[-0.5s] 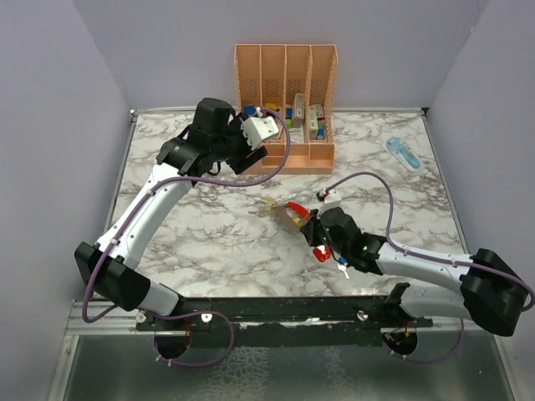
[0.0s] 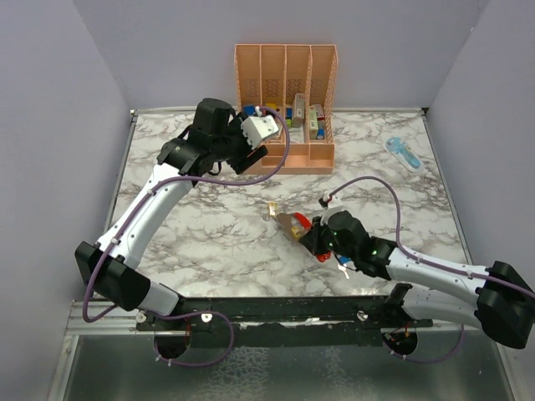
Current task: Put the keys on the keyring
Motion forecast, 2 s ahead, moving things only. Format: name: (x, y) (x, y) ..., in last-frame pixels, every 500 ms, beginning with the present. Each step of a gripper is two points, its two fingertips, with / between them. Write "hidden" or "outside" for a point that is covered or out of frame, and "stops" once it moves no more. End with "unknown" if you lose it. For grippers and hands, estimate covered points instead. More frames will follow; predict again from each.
red-handled metal keyring with keys: (292, 226) (291, 246) (299, 256) stops
robot's left gripper: (246, 140)/(256, 159) (247, 141)/(257, 159) (245, 137)/(259, 158) (226, 124)/(249, 147) (209, 126)/(233, 145)
robot's right gripper: (300, 239)/(301, 239) (298, 267)/(299, 267) (292, 268)/(312, 257) (308, 217)/(337, 217) (318, 210)/(349, 212)

